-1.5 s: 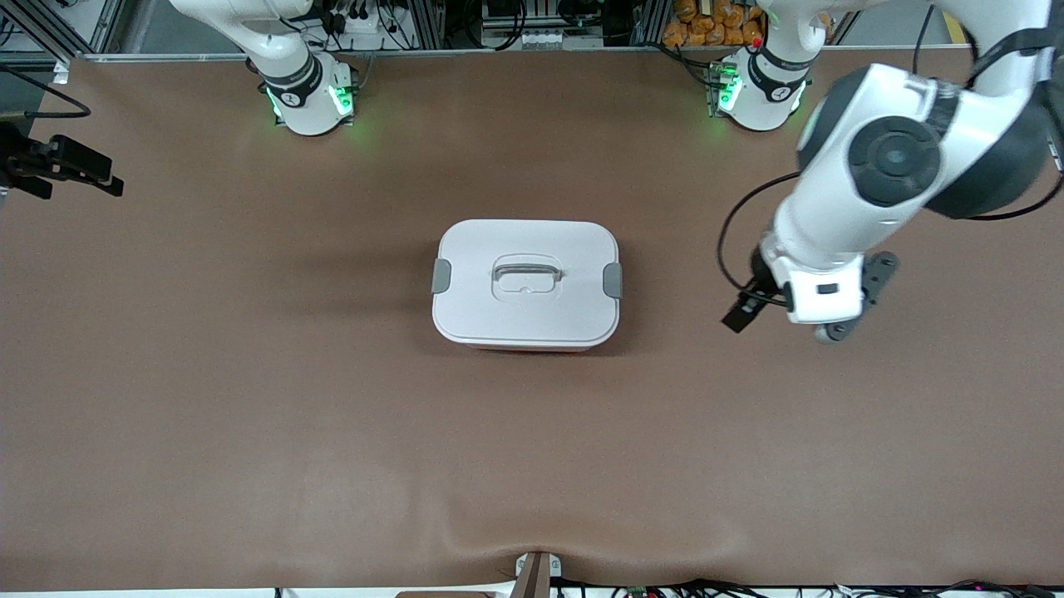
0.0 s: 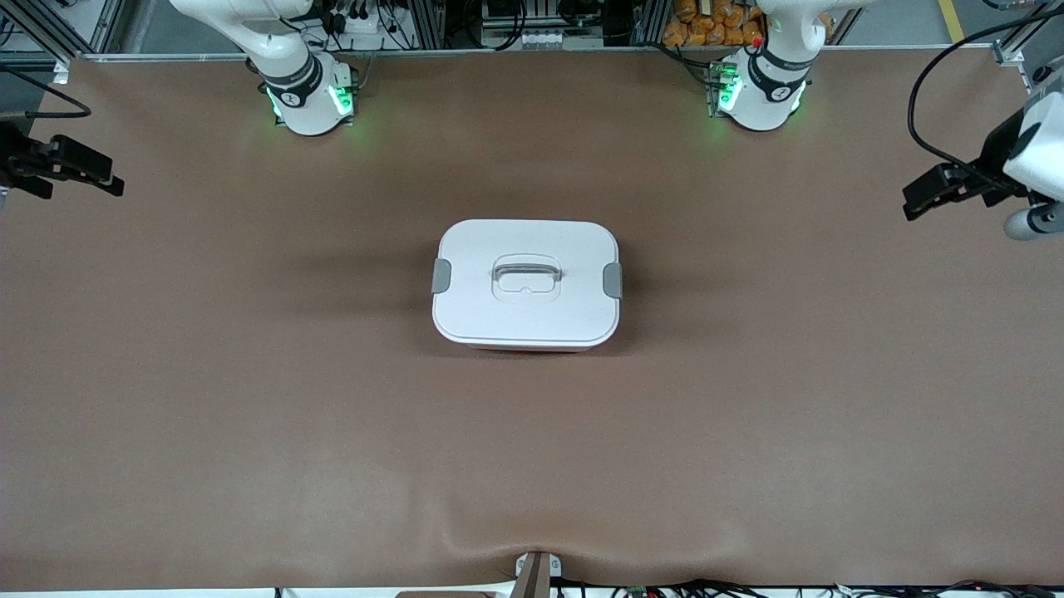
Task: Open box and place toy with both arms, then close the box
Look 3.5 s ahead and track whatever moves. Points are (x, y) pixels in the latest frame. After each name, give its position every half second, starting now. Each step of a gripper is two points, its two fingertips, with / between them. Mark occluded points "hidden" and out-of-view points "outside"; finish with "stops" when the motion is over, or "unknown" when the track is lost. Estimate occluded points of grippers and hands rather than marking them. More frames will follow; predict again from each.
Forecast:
robot's left gripper: (910, 215)/(982, 202) (897, 173)/(969, 161) (896, 170)/(969, 159) (898, 174)/(970, 162) (901, 174)/(973, 162) (910, 175)/(981, 161) stops

